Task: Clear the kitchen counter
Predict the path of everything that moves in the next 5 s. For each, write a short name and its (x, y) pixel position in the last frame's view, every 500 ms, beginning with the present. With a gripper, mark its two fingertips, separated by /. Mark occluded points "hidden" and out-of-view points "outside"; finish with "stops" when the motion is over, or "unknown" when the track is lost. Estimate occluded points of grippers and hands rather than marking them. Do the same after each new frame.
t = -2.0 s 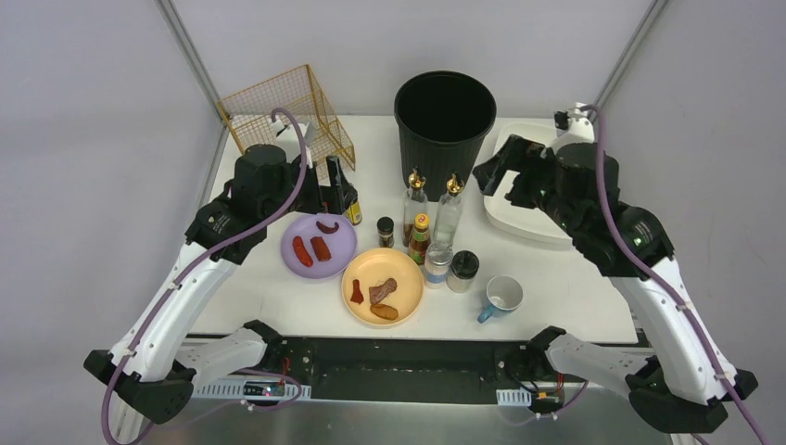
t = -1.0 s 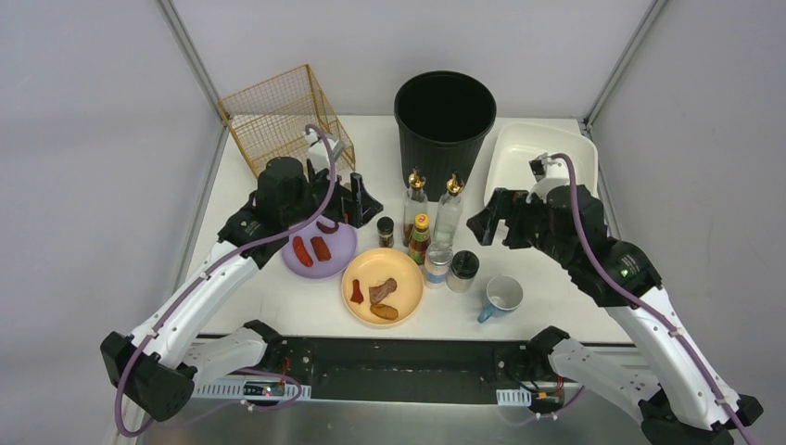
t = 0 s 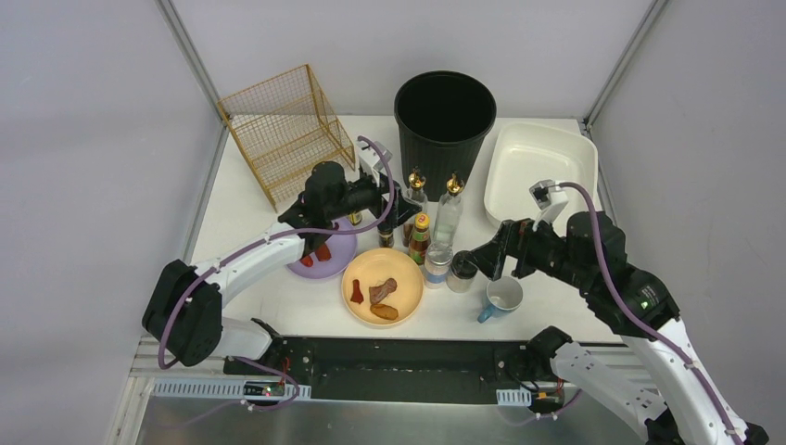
glass bottle with brown liquid: (414, 211) (414, 211) (414, 210) (415, 207) (409, 209) (404, 190) (378, 151) (328, 115) (314, 85) (301, 54) hidden
robot's left gripper: (401, 184)/(422, 205) (410, 181)/(428, 200) (414, 177)/(428, 191) (419, 176)/(425, 182) (413, 177)/(420, 183) (408, 155)/(416, 163) (381, 110)/(392, 117) (326, 67)/(337, 71) (304, 39)/(316, 40) (272, 5)/(284, 4) outside
robot's right gripper: (467, 254)/(496, 244) (465, 260)/(493, 250) (463, 267)/(491, 258) (463, 269)/(491, 261) (463, 271)/(490, 263) (462, 270)/(488, 262) (460, 268)/(485, 261) (451, 263)/(474, 256) (433, 255)/(453, 249) (416, 261)/(434, 253) (408, 265)/(427, 256)

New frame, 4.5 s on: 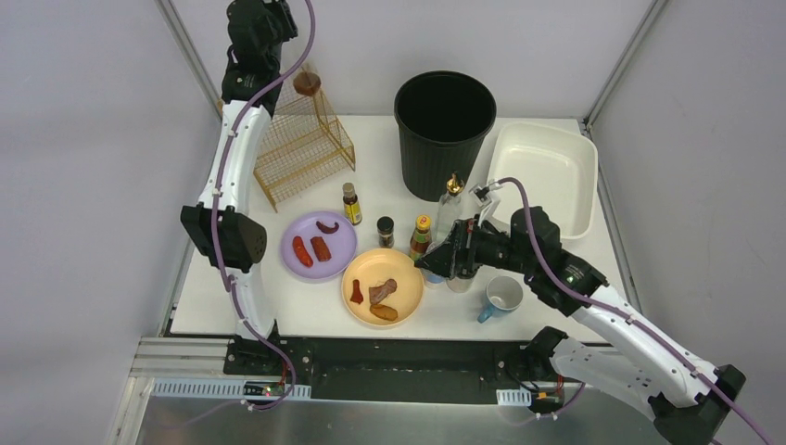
glass bottle with brown liquid: (300, 52) hidden hidden hidden hidden (297, 54) (297, 55) (298, 61) (301, 71) (314, 96) (333, 104)
robot's left gripper: (271, 4)/(282, 2) (259, 0)/outside outside outside (287, 3)/(298, 2) (291, 9)/(302, 9) (289, 12)/(300, 11) (288, 13)/(299, 12) (290, 45)/(300, 44) (301, 71)/(311, 70) (321, 76)/(330, 74)
robot's right gripper: (415, 262)/(433, 253) (408, 265)/(426, 256) (403, 269)/(422, 260) (403, 270)/(422, 261) (405, 273)/(423, 262) (402, 276)/(420, 265) (400, 278)/(419, 268) (400, 279)/(418, 268) (399, 282)/(417, 271) stops

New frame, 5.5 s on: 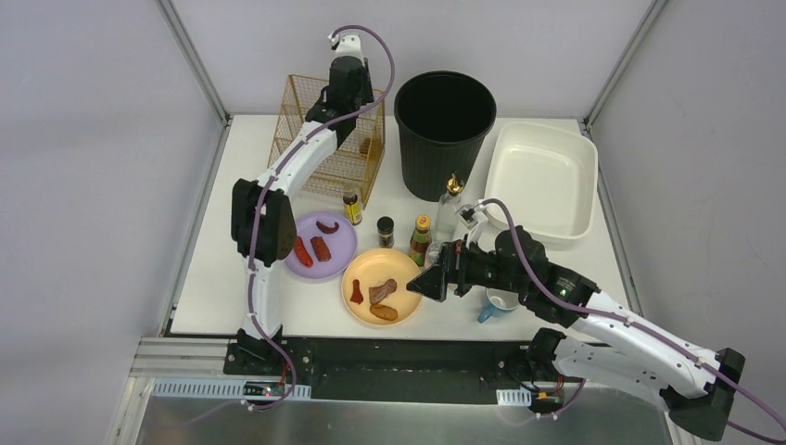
gold wire rack: (330, 139) (334, 139) (334, 139) (334, 139) (336, 138) (335, 139) (334, 139) (334, 138) (335, 135) (341, 143) (343, 151)
robot's left gripper: (358, 83)/(367, 82) (354, 82)/(378, 81) (320, 72)/(349, 69) (275, 141)/(299, 135) (260, 153)/(283, 147) (268, 140)/(286, 139) (276, 145)/(288, 145) (280, 146)/(280, 146) (287, 155)/(287, 155) (304, 173)/(304, 173) (299, 187)/(309, 186)
robot's right gripper: (407, 285)/(427, 275) (410, 284)/(431, 275) (410, 278)/(434, 270) (413, 277)/(436, 270) (412, 277)/(436, 270) (413, 277)/(436, 269) (416, 280)/(438, 272) (416, 281)/(438, 275) (417, 279)/(440, 274) (421, 277)/(443, 273) (424, 277)/(447, 274)

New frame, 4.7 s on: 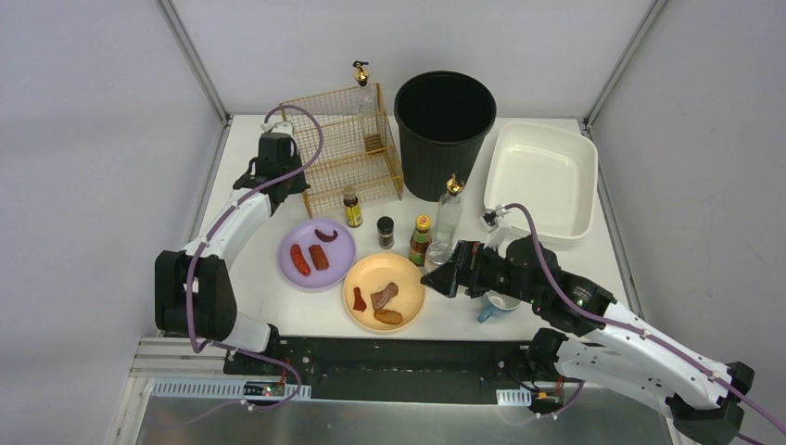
clear glass bottle with gold spout: (448, 215) (448, 215) (448, 215) (448, 215) (448, 215) (448, 215) (449, 216) (450, 217) (449, 203) (443, 162) (399, 128)
robot's left gripper: (303, 180)/(303, 180) (294, 182)/(316, 180) (346, 178)/(368, 185) (407, 196)/(431, 217) (430, 189)/(455, 213) (441, 184)/(466, 207) (453, 180)/(471, 195) (460, 184)/(468, 191) (461, 181)/(469, 188) (464, 122)/(474, 131) (388, 79)/(399, 85)
robot's right gripper: (422, 279)/(445, 275) (428, 273)/(453, 270) (457, 261)/(485, 257) (477, 262)/(507, 259) (487, 264)/(517, 261) (487, 264)/(516, 261) (484, 264)/(514, 261) (482, 265)/(512, 262) (482, 264)/(511, 261) (481, 263)/(510, 260) (475, 262)/(503, 257)

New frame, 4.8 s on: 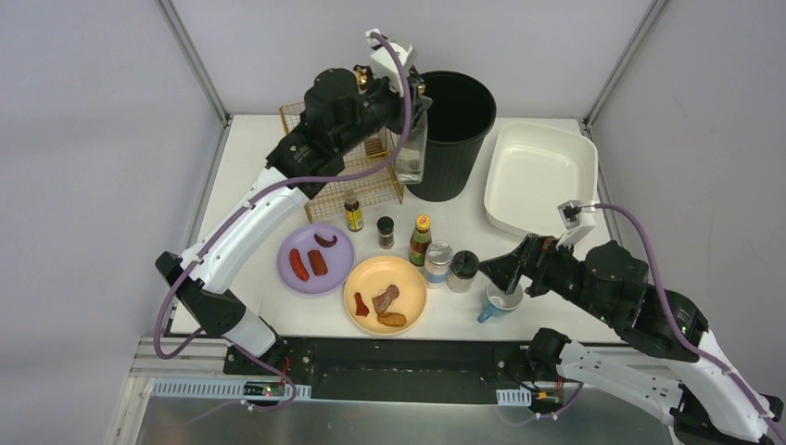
clear glass bottle with gold spout: (413, 135) (372, 114) (331, 94) (327, 87) (331, 85) (335, 117) (337, 126) stops
robot's left gripper: (418, 88)/(429, 96) (350, 64)/(363, 69) (326, 42)/(338, 45) (319, 29)/(331, 32) (324, 34)/(335, 36) (329, 71)/(339, 72) (332, 92)/(342, 93) (329, 94)/(350, 97) (321, 83)/(349, 87) (297, 113)/(334, 112) (321, 180)/(350, 173)
robot's right gripper: (479, 263)/(508, 259) (467, 263)/(495, 258) (459, 266)/(485, 259) (446, 266)/(471, 258) (440, 265)/(466, 256) (442, 267)/(467, 258) (438, 267)/(464, 258) (440, 266)/(465, 258) (444, 266)/(470, 260) (453, 266)/(483, 264) (454, 262)/(489, 262)

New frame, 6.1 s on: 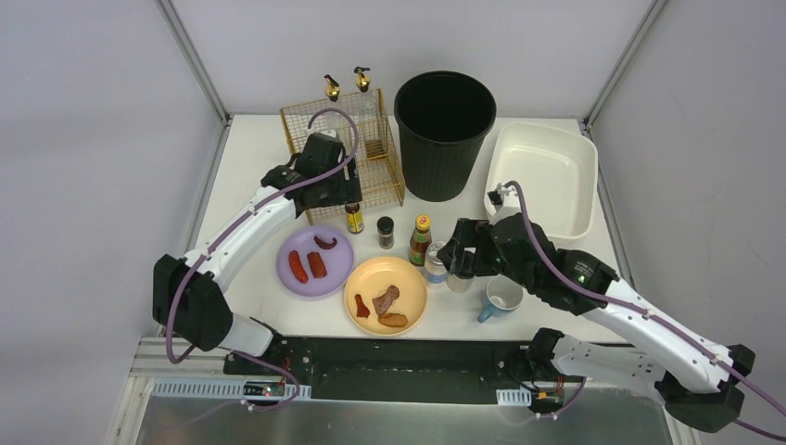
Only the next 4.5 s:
small yellow-label bottle: (354, 215) (354, 215) (354, 216) (356, 205) (351, 180) (337, 183) (323, 190) (318, 194) stops
robot's left gripper: (333, 199)/(360, 195) (342, 199)/(360, 197) (348, 199)/(357, 199) (348, 187)/(357, 187) (340, 158)/(350, 158) (320, 156)/(330, 155) (315, 172)/(325, 172) (311, 182)/(320, 181) (303, 185)/(329, 182) (302, 179)/(331, 175)

